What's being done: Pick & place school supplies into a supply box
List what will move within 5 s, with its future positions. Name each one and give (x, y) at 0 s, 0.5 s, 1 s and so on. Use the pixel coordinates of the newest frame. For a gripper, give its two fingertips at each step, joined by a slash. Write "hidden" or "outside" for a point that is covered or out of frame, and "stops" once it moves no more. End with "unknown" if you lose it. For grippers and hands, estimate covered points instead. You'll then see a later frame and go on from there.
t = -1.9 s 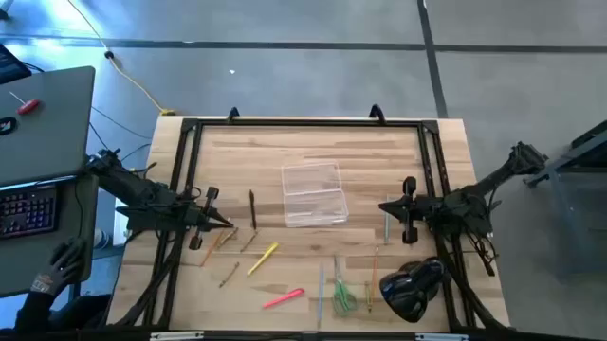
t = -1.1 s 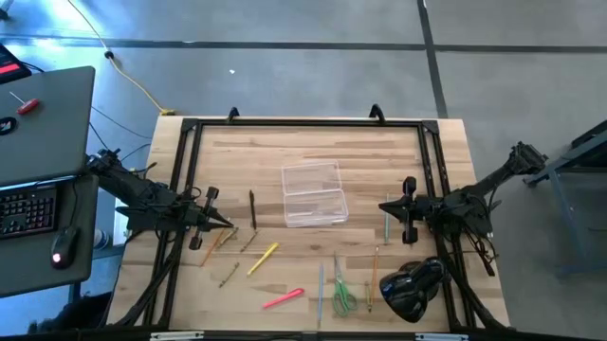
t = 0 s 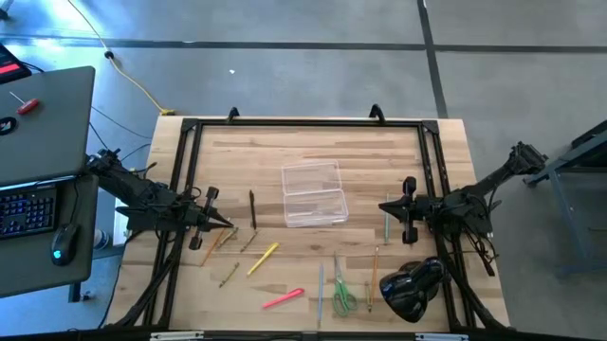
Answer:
robot's left gripper: (233, 226)/(232, 228) (233, 226)/(232, 228) (233, 226)/(232, 228) (232, 228)/(231, 231) (231, 231)/(230, 233) (235, 213)/(234, 216) (236, 202)/(236, 205) (234, 187)/(235, 189) (241, 181)/(242, 184) stops
robot's right gripper: (378, 207)/(378, 207) (378, 207)/(378, 207) (378, 207)/(378, 207) (378, 207)/(378, 207) (378, 204)/(378, 204) (379, 203)/(379, 203) (382, 193)/(382, 192) (366, 192)/(368, 183) (346, 199)/(347, 190) (342, 206)/(341, 197) (340, 205)/(340, 197)

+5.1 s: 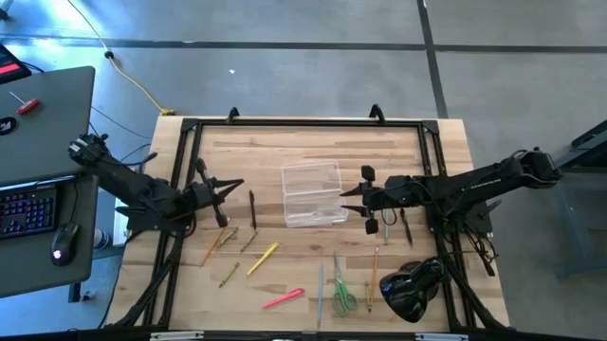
green scissors: (341, 288) (341, 288) (341, 288) (341, 288) (341, 288) (341, 288) (341, 288) (341, 288) (341, 289) (335, 274) (331, 261)
robot's right gripper: (340, 205)/(340, 197) (340, 207)/(339, 199) (330, 234)/(327, 227) (340, 271)/(333, 266) (351, 288)/(344, 286) (360, 291)/(353, 291) (357, 296)/(351, 297) (358, 298)/(352, 300) (352, 299)/(349, 300) (340, 282)/(339, 282) (335, 269)/(333, 268)

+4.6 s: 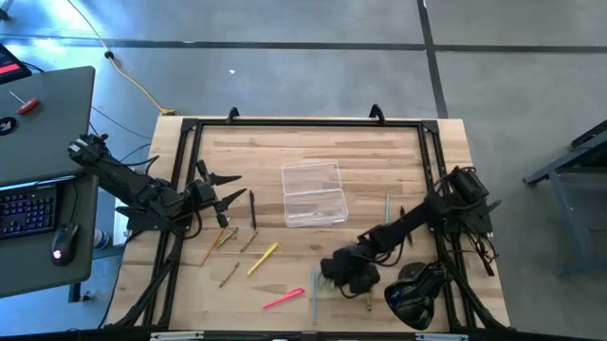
green scissors: (334, 271) (331, 259) (328, 246) (324, 223) (327, 198) (325, 194) (316, 194) (317, 199) (314, 210) stops
robot's right gripper: (337, 278)/(337, 278) (335, 269)/(332, 268) (329, 267)/(328, 266) (317, 236)/(317, 236) (321, 212)/(321, 212) (317, 198)/(317, 198) (303, 204)/(303, 204) (304, 209)/(303, 208) (309, 224)/(307, 221) (301, 214)/(299, 209) (314, 212)/(312, 206)

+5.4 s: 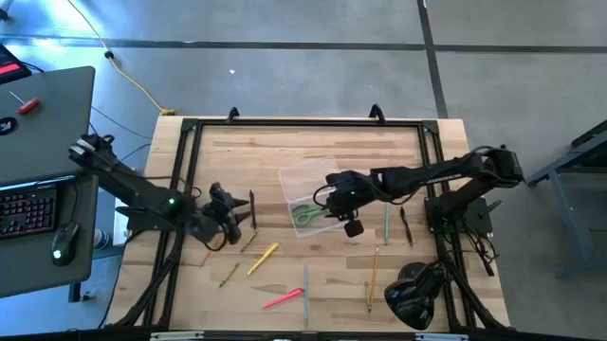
robot's left gripper: (249, 203)/(254, 213) (243, 218)/(248, 226) (229, 219)/(236, 227) (221, 215)/(229, 222) (224, 213)/(232, 219) (222, 213)/(230, 218) (222, 214)/(230, 219) (228, 213)/(236, 219) (226, 215)/(233, 221) (232, 214)/(236, 217) (232, 214)/(233, 214)

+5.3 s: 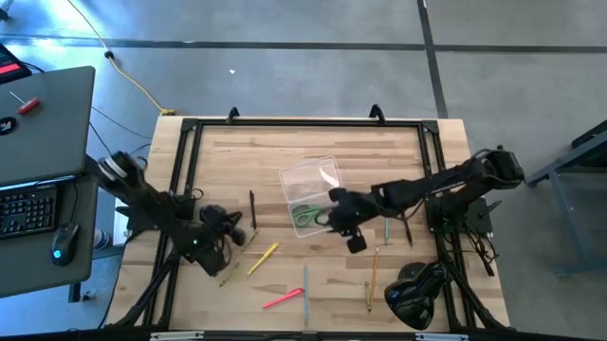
orange pencil: hidden (286, 210) (313, 204) (320, 206) stops
robot's left gripper: (242, 213)/(243, 214) (293, 206)/(294, 207) (333, 196)/(333, 198) (346, 193)/(347, 195) (344, 194)/(346, 197) (348, 194)/(351, 198) (351, 194)/(352, 195) (322, 158)/(325, 161) (300, 129)/(301, 129) (288, 130)/(294, 137) (285, 130)/(292, 139)
robot's right gripper: (328, 232)/(327, 227) (332, 253)/(329, 247) (329, 262)/(327, 256) (329, 261)/(327, 256) (329, 261)/(327, 256) (329, 261)/(327, 256) (334, 244)/(333, 239) (348, 228)/(349, 223) (392, 214)/(395, 210) (415, 229)/(418, 225) (410, 237)/(413, 234)

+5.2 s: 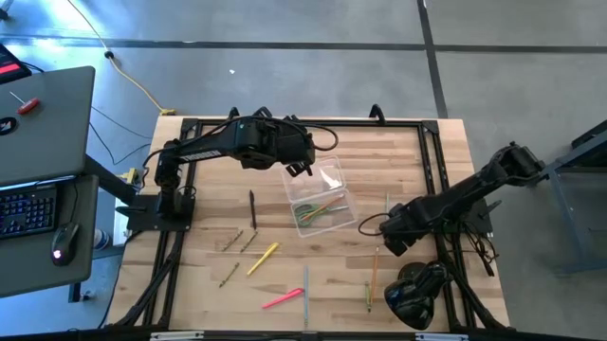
teal pencil: (387, 218) (380, 217) (368, 217) (342, 216) (323, 217) stops
black pen: hidden hidden (373, 223) (343, 223) (321, 226) (322, 226) (325, 223) stops
robot's left gripper: (285, 130)/(292, 138) (285, 130)/(292, 138) (277, 120)/(284, 128) (277, 118)/(285, 126) (277, 118)/(284, 127) (277, 119)/(285, 127) (276, 126)/(283, 134) (266, 167)/(272, 176) (221, 204)/(228, 210) (231, 232)/(235, 239) (234, 235)/(238, 242)
robot's right gripper: (409, 238)/(412, 235) (408, 236)/(410, 234) (385, 225)/(385, 224) (345, 210)/(345, 210) (339, 219)/(339, 219) (339, 213)/(337, 207) (339, 215)/(338, 208) (345, 210)/(346, 202) (347, 212)/(347, 204) (335, 212)/(336, 204) (333, 212)/(334, 204)

